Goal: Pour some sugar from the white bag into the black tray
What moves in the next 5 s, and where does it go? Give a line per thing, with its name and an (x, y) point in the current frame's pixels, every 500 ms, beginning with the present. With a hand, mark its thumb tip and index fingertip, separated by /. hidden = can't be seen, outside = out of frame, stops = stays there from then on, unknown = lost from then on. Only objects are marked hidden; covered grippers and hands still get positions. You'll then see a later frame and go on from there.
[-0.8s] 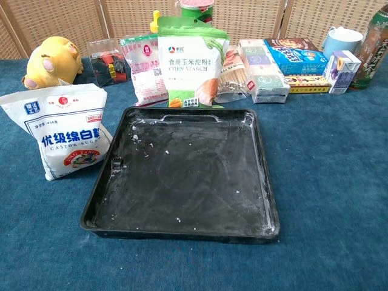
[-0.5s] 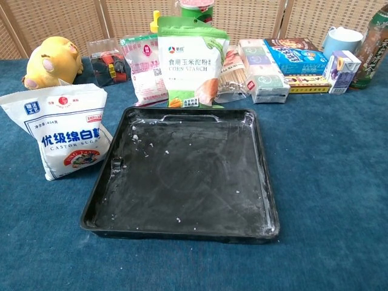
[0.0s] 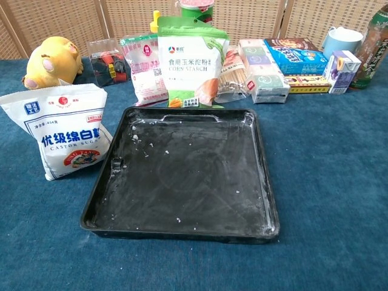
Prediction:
white sugar bag: (63, 129) (63, 129) (63, 129) (63, 129) (65, 130) (59, 125) (51, 117) (53, 95) (97, 87) (132, 88) (147, 94)
left robot hand: outside (19, 179)/(0, 133) (47, 179)/(30, 128) (73, 177)/(58, 122) (88, 172)/(76, 125) (85, 155)/(76, 124) (76, 145)/(68, 115) (68, 128)/(67, 97) (91, 111)/(106, 79) (117, 100)/(140, 75) (134, 98)/(158, 86)

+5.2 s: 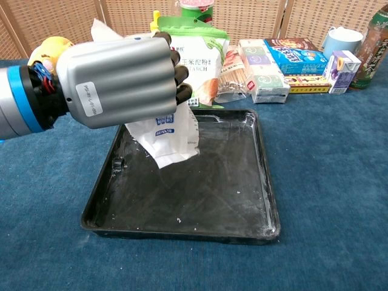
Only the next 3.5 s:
white sugar bag: (150, 97) (137, 87) (116, 78) (68, 68) (62, 81) (64, 106) (65, 123) (87, 147)
left robot hand: (139, 99)/(164, 93) (125, 91)/(150, 80) (105, 95)/(124, 68) (82, 98)/(80, 69) (82, 110)/(74, 81) (79, 130)/(68, 92) (64, 130)/(39, 78) outside

